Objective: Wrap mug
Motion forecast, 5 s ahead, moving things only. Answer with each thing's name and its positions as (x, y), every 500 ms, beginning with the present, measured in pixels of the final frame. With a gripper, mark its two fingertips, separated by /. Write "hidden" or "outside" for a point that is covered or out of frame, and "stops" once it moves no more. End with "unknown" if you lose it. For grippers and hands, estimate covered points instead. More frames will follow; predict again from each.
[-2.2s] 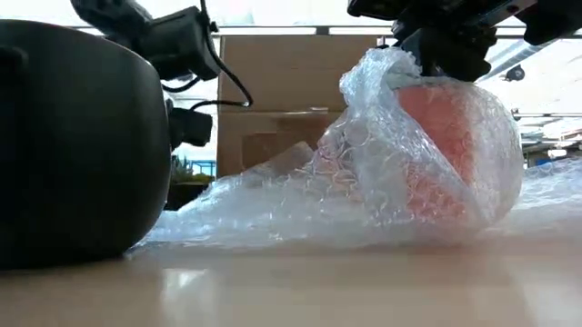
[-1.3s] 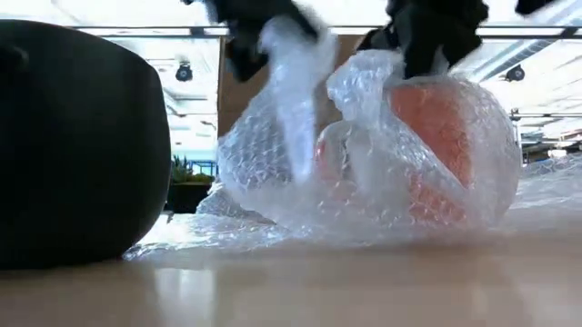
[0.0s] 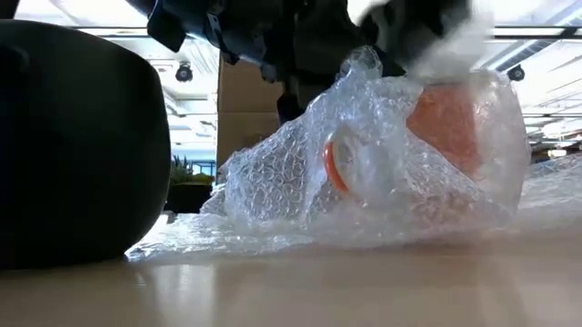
orange and white mug: (430, 156) (433, 156) (432, 156) (433, 157) (434, 157) (434, 157) (434, 157) (433, 157) (431, 157) (432, 156) (442, 156)
bubble wrap sheet: (384, 154) (382, 156) (380, 155) (373, 148) (368, 149) (372, 162) (387, 174) (387, 174) (380, 156) (379, 144) (400, 159)
left gripper: (416, 82)/(407, 87) (355, 46)/(342, 55) (312, 34)/(296, 47) (286, 12)/(266, 29) (253, 0)/(232, 20) (213, 27)/(194, 45) (156, 150)/(134, 150) (164, 218)/(145, 216) (251, 102)/(235, 106) (336, 14)/(324, 23) (418, 38)/(407, 47)
right gripper: (400, 71)/(420, 73) (420, 87)/(434, 89) (419, 87)/(434, 89) (421, 88)/(436, 90) (422, 89)/(436, 91) (422, 89)/(436, 91) (422, 89)/(436, 91) (420, 87)/(435, 89) (412, 79)/(429, 81) (413, 73)/(431, 75) (449, 73)/(466, 76)

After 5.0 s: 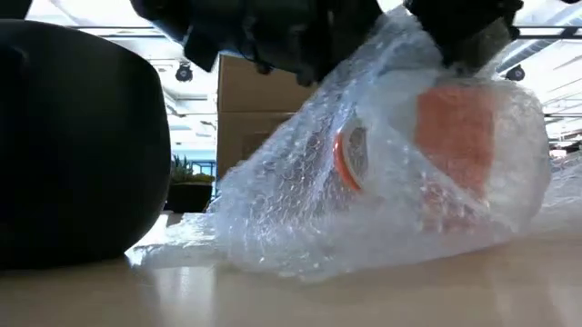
orange and white mug: (442, 156) (438, 157) (442, 158) (447, 158) (454, 158) (460, 158) (478, 155) (495, 152) (505, 150) (515, 150) (525, 153)
bubble wrap sheet: (400, 159) (403, 159) (412, 161) (415, 160) (417, 157) (418, 154) (428, 150) (438, 147) (446, 147) (454, 148) (463, 143)
bubble wrap sheet: (364, 209) (373, 211) (383, 213) (387, 214) (389, 215) (391, 215) (396, 216) (401, 216) (407, 217) stops
left gripper: (418, 38)/(407, 47) (440, 69)/(429, 76) (437, 76)/(426, 84) (395, 74)/(386, 90) (343, 70)/(336, 95) (291, 65)/(286, 100) (384, 67)/(374, 90) (459, 69)/(446, 82) (459, 71)/(447, 83) (459, 70)/(447, 81) (438, 61)/(425, 73)
right gripper: (449, 73)/(466, 76) (416, 33)/(429, 36) (408, 39)/(431, 41) (419, 55)/(443, 57) (435, 66)/(458, 68) (451, 78)/(473, 80) (458, 66)/(479, 66) (466, 54)/(486, 52) (476, 40)/(495, 42) (494, 38)/(513, 43) (512, 54)/(534, 58)

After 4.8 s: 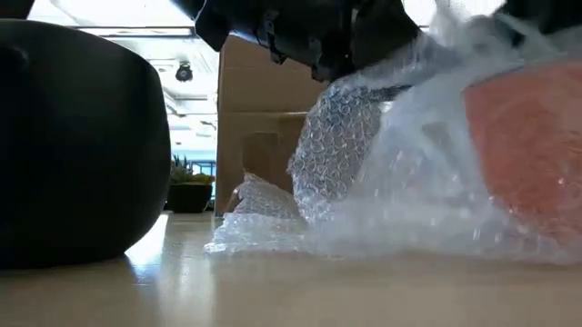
orange and white mug: (520, 153) (532, 153) (532, 153) (540, 153) (554, 154) (556, 154) (555, 153) (527, 147) (486, 147) (482, 149) (462, 154)
bubble wrap sheet: (459, 149) (468, 134) (487, 134) (513, 136) (533, 140) (537, 142) (537, 144) (515, 141) (450, 125) (441, 125) (434, 137)
bubble wrap sheet: (411, 218) (411, 218) (411, 218) (411, 220) (410, 228) (410, 230) (411, 230) (400, 230) (371, 224) stops
left gripper: (459, 65)/(447, 78) (406, 55)/(391, 65) (431, 76)/(418, 93) (517, 60)/(505, 78) (553, 62)/(542, 78) (545, 68)/(534, 83) (530, 73)/(519, 86) (486, 68)/(475, 82) (446, 64)/(435, 73) (446, 73)/(435, 80) (431, 84)/(420, 91)
right gripper: (511, 47)/(533, 53) (514, 64)/(537, 65) (514, 64)/(537, 65) (525, 53)/(547, 55) (535, 54)/(555, 56) (520, 62)/(539, 64) (499, 71)/(518, 74) (460, 65)/(480, 71) (477, 73)/(496, 74) (468, 36)/(486, 35) (452, 46)/(469, 46)

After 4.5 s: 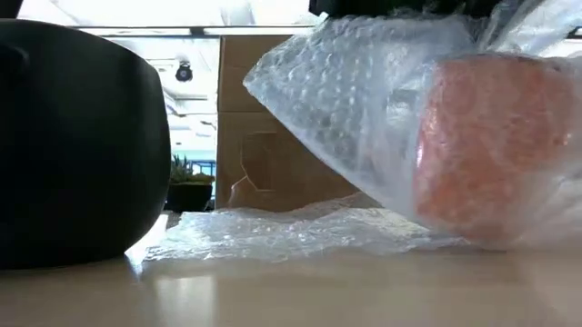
orange and white mug: (482, 149) (462, 154) (442, 158) (442, 159) (443, 159) (445, 159) (446, 159) (443, 159) (462, 154) stops
bubble wrap sheet: (441, 125) (434, 137) (427, 149) (429, 150) (430, 150) (431, 146) (430, 147) (428, 151) (432, 145) (434, 148) (436, 149)
left gripper: (446, 73)/(435, 80) (431, 84)/(420, 91) (416, 96)/(406, 102) (416, 96)/(406, 102) (418, 96)/(407, 102) (424, 94)/(413, 99) (426, 93)/(415, 99) (422, 94)/(411, 100) (451, 77)/(440, 85) (446, 80)/(435, 87) (446, 87)/(435, 94)
right gripper: (468, 36)/(486, 35) (452, 46)/(469, 46) (436, 56)/(451, 58) (496, 64)/(515, 67) (557, 73)/(577, 78) (520, 61)/(538, 70) (475, 39)/(492, 53) (454, 70)/(470, 76) (464, 80)/(482, 84) (462, 85)/(480, 89) (476, 40)/(506, 49)

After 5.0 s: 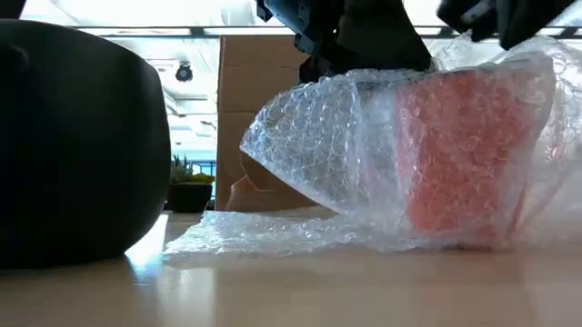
orange and white mug: (462, 158) (446, 155) (431, 153) (449, 159) (445, 158) (443, 158) (442, 158) (437, 158) (440, 158) stops
left gripper: (446, 87)/(435, 94) (440, 76)/(429, 85) (435, 65)/(424, 76) (440, 57)/(428, 66) (435, 84)/(424, 92) (438, 87)/(428, 94) (439, 86)/(428, 94) (432, 75)/(421, 84) (408, 33)/(397, 49) (379, 20)/(367, 39) (355, 90)/(343, 102)
right gripper: (476, 40)/(506, 49) (452, 53)/(476, 60) (427, 65)/(446, 71) (451, 72)/(470, 76) (444, 74)/(461, 79) (448, 61)/(464, 71) (482, 70)/(501, 76) (427, 64)/(442, 70) (434, 73)/(451, 78) (440, 80)/(458, 84) (440, 80)/(459, 83)

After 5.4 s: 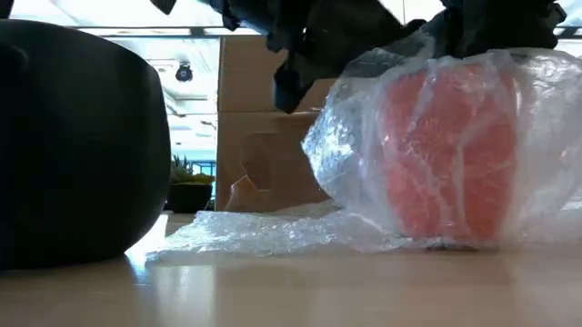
orange and white mug: (448, 154) (448, 153) (457, 153) (460, 155) (462, 155) (464, 156) (465, 156) (467, 156) (468, 156) stops
bubble wrap sheet: (455, 150) (458, 146) (462, 146) (464, 148) (464, 149) (465, 149) (466, 148) (467, 148) (467, 148) (467, 151) (467, 153)
bubble wrap sheet: (375, 223) (375, 223) (377, 223) (381, 223) (382, 223) (384, 224) stops
left gripper: (431, 58)/(418, 73) (451, 56)/(438, 69) (455, 71)/(442, 84) (451, 82)/(438, 93) (453, 82)/(440, 93) (446, 86)/(434, 96) (440, 90)/(428, 99) (434, 93)/(424, 102) stops
right gripper: (442, 78)/(460, 82) (440, 74)/(458, 78) (451, 76)/(469, 80) (431, 44)/(442, 56) (453, 78)/(471, 82) (450, 76)/(467, 79) (446, 73)/(463, 77) (445, 70)/(461, 74) (450, 68)/(468, 72) (456, 76)/(474, 80) (457, 89)/(475, 93)

